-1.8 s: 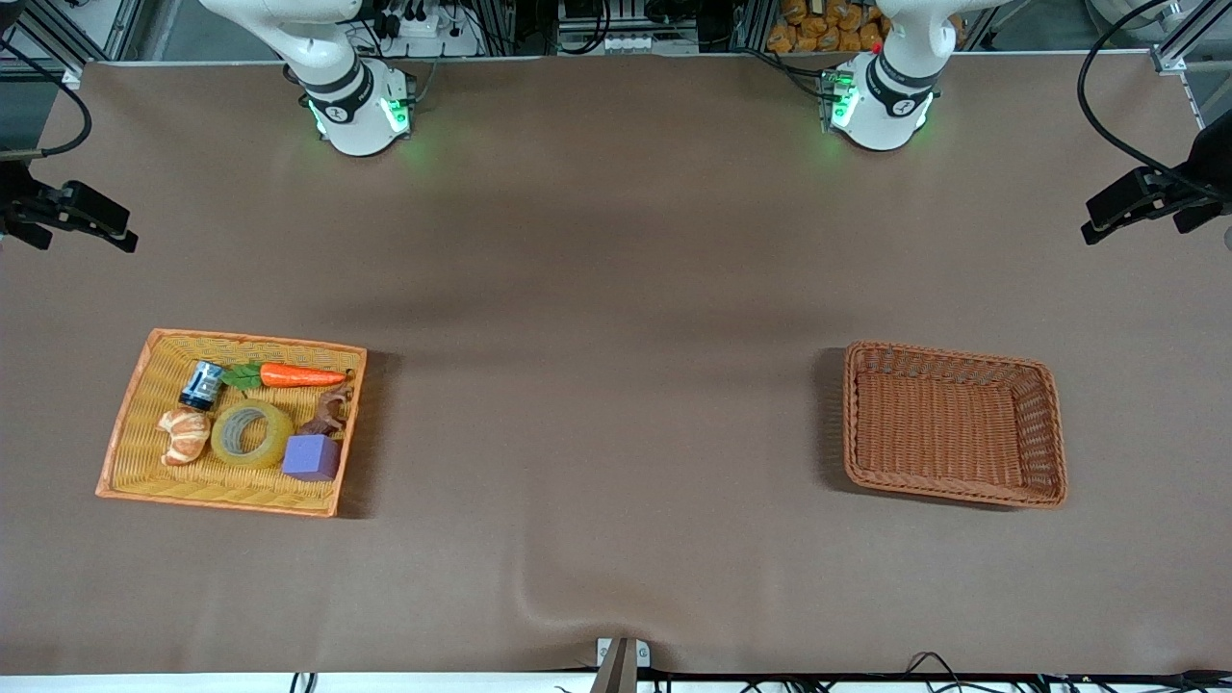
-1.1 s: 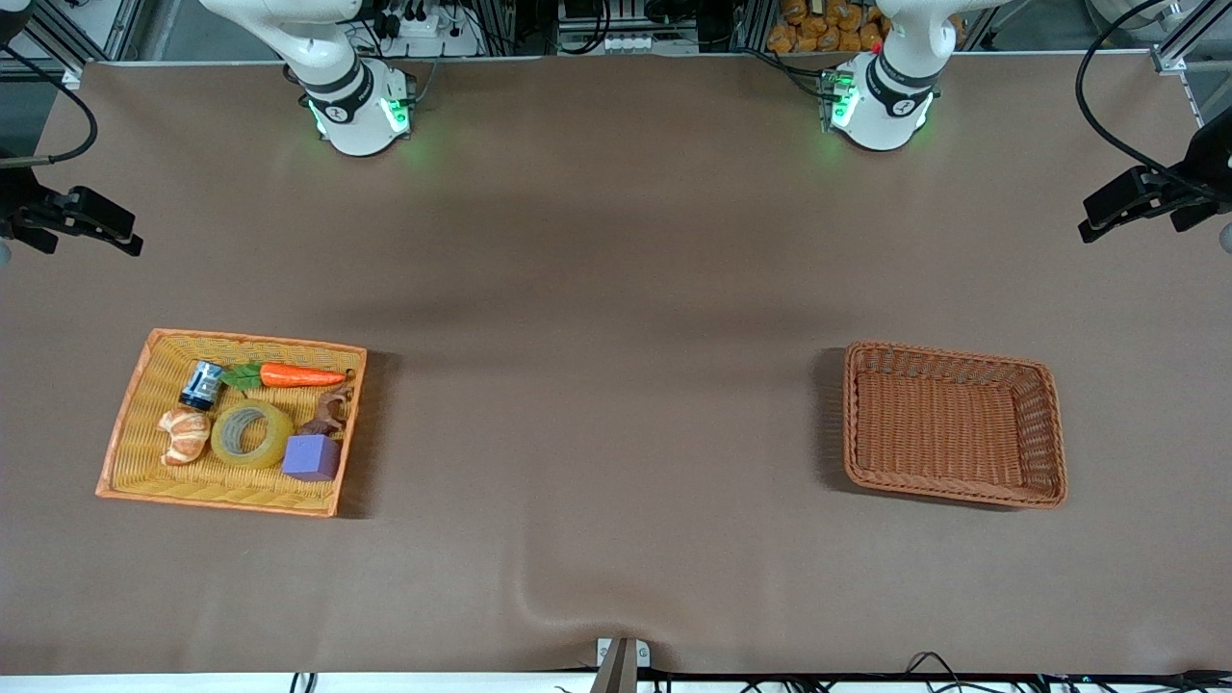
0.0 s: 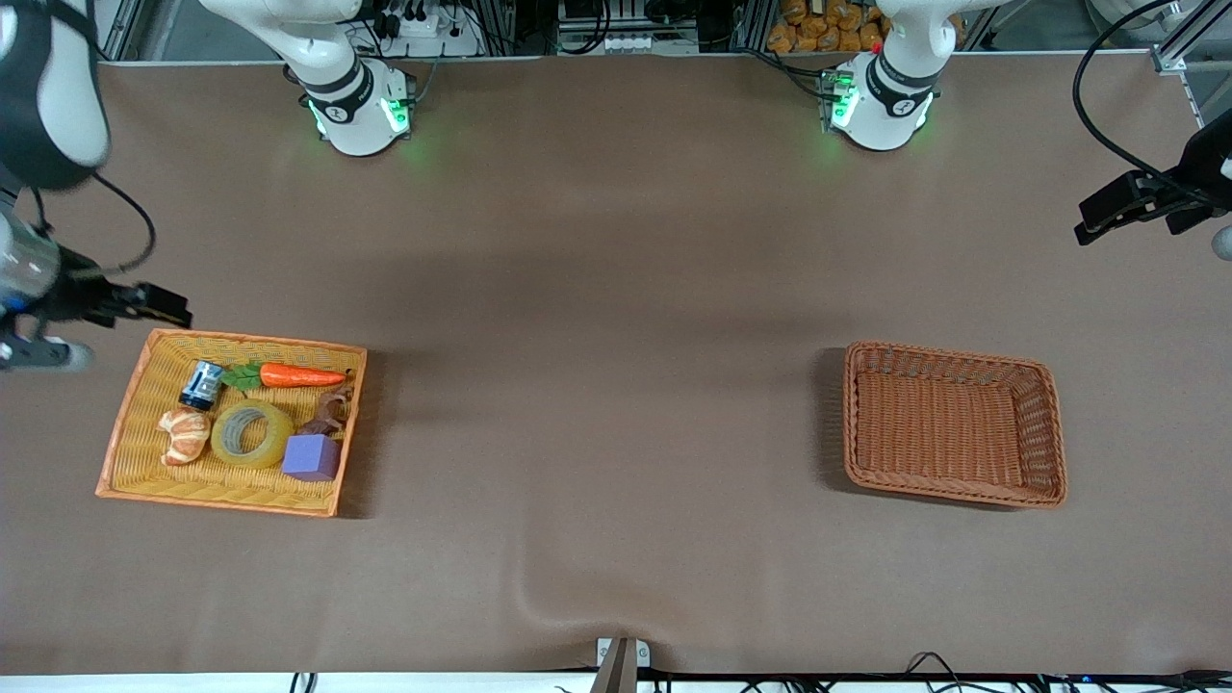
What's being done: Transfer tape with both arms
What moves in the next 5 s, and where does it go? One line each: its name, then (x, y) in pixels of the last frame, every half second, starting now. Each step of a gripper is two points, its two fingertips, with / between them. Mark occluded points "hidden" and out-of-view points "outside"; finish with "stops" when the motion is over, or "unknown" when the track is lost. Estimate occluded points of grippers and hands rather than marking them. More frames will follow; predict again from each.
yellow tape roll: (252, 433) (252, 433) (252, 433) (251, 433) (247, 430) (273, 421) (408, 402) (544, 382) (588, 376) (612, 372) (612, 372)
robot's left gripper: (1082, 238)/(1166, 228) (1077, 242)/(1160, 231) (1077, 242)/(1160, 232) (1076, 242)/(1160, 232) (1069, 241)/(1153, 233) (1064, 244)/(1147, 237) (1061, 248)/(1143, 240) (1058, 251)/(1140, 243) stops
robot's right gripper: (118, 321)/(187, 322) (191, 404)/(247, 402) (198, 442)/(249, 434) (206, 441)/(242, 435) (218, 443)/(230, 441) (209, 436)/(222, 432) (356, 444)/(367, 435) (517, 414)/(526, 404) (586, 383)/(595, 375) (566, 394)/(607, 368) (430, 424)/(490, 408)

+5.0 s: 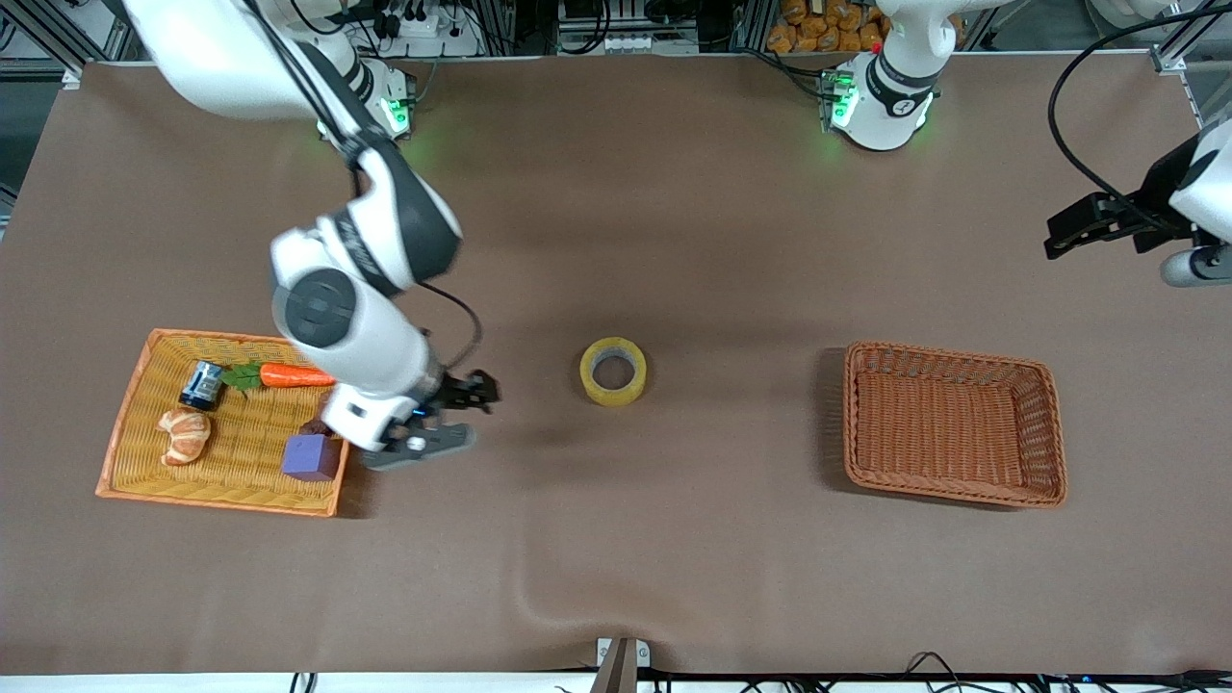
robot's left gripper: (1051, 252)/(1132, 246) (1009, 272)/(1088, 270) (992, 279)/(1069, 278) (948, 281)/(1024, 283) (924, 284)/(995, 286) (818, 306)/(881, 306) (707, 311)/(765, 302) (624, 342)/(676, 330) (611, 360)/(660, 347) (617, 359)/(649, 350) (627, 367)/(639, 364)
robot's right gripper: (425, 423)/(485, 407) (264, 361)/(329, 348) (131, 317)/(200, 313) (66, 267)/(142, 267) (41, 250)/(115, 256) (51, 240)/(126, 245) (51, 251)/(125, 257) (63, 264)/(138, 268) stops

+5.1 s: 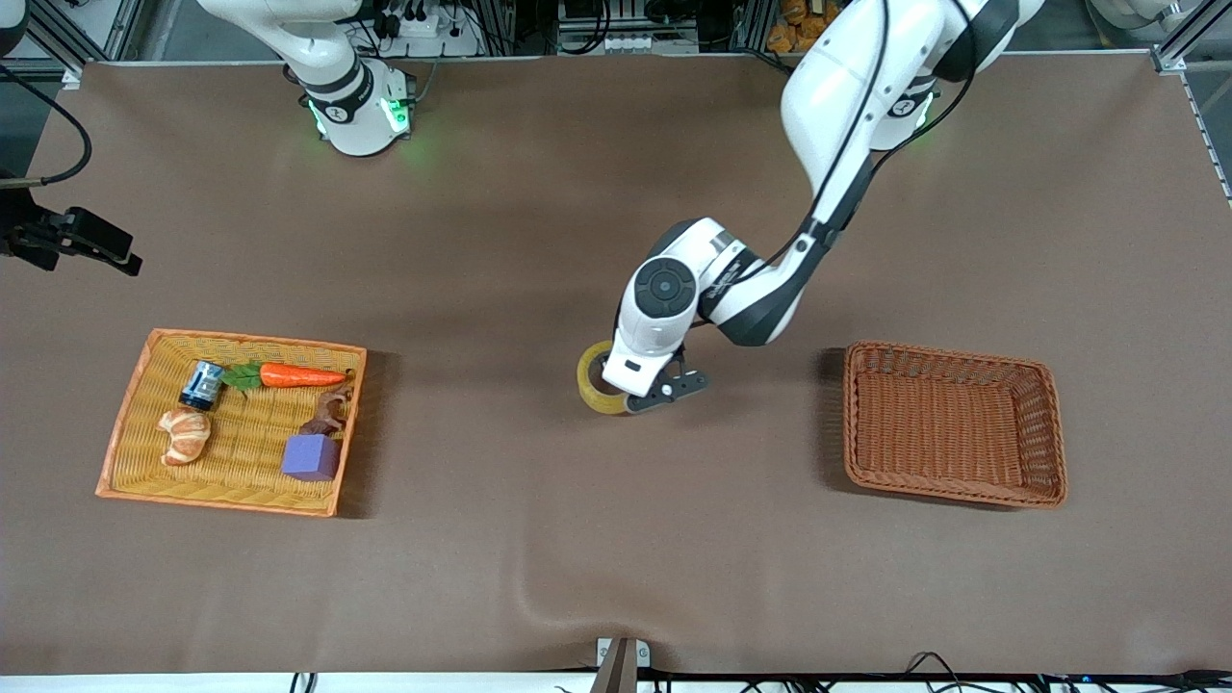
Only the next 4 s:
yellow tape roll: (612, 377) (726, 391) (841, 404) (939, 419) (937, 431) stops
robot's left gripper: (631, 371)/(643, 367) (752, 405)/(765, 399) (934, 411)/(947, 407) (957, 415)/(969, 411) (965, 433)/(985, 429) (1041, 431)/(1103, 418) (1074, 368)/(1146, 361) (1049, 320)/(1127, 319) (1047, 269)/(1128, 266)

